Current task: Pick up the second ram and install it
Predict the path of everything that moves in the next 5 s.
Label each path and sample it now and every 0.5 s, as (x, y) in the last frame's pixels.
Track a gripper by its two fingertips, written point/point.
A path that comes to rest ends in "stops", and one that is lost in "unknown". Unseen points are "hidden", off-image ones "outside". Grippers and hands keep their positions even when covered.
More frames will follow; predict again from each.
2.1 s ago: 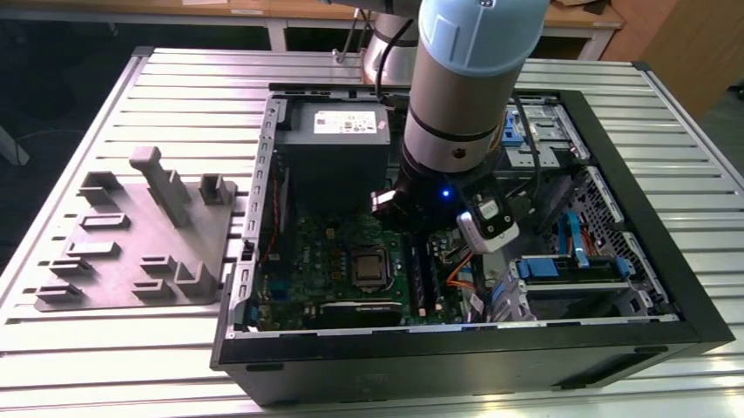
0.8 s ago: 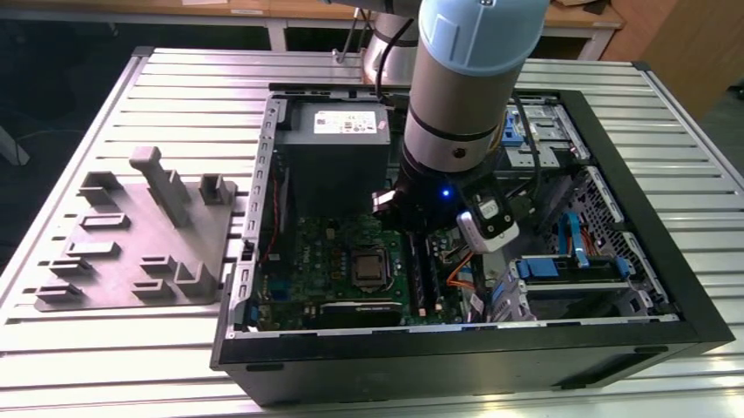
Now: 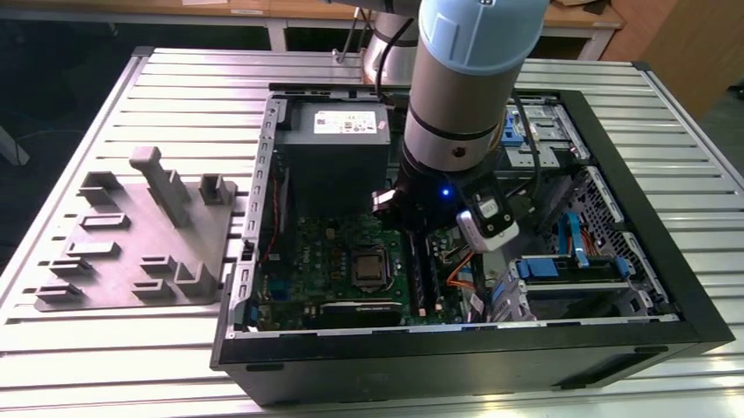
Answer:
gripper: (419, 243)/(419, 243) (419, 239)/(419, 239) (418, 234)/(418, 234) (417, 230)/(417, 230) (417, 226)/(416, 226) stops

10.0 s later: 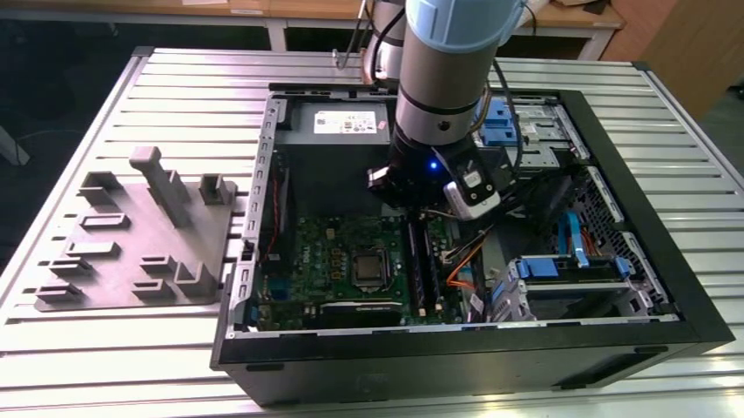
gripper: (412, 220)/(412, 220) (413, 216)/(413, 216) (413, 217)/(413, 217) (414, 222)/(414, 222) (415, 229)/(415, 229) (417, 238)/(417, 238) (418, 246)/(418, 246) (419, 256)/(419, 256) (420, 264)/(420, 264) (421, 269)/(421, 269) (422, 274)/(422, 274)

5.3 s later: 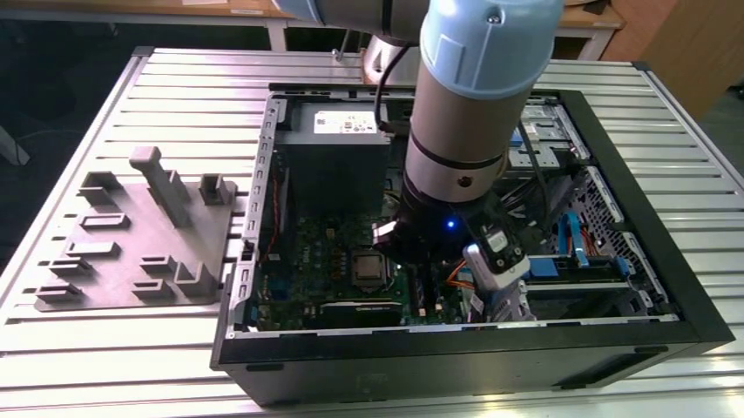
gripper: (422, 277)/(422, 277) (423, 282)/(423, 282) (423, 286)/(423, 286) (423, 288)/(423, 288) (423, 290)/(422, 290) (422, 292)/(422, 292) (422, 292)/(422, 292) (423, 290)/(423, 290) (424, 287)/(424, 287) (423, 283)/(423, 283) (421, 273)/(421, 273)

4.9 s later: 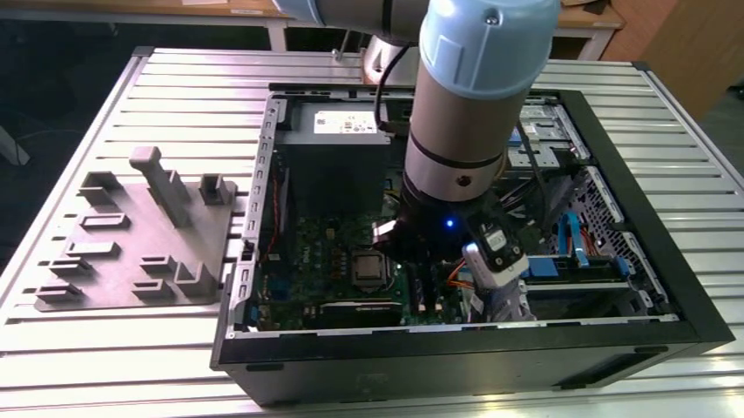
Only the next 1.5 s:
gripper: (422, 275)/(422, 275) (420, 266)/(420, 266) (420, 261)/(420, 261) (421, 255)/(421, 255)

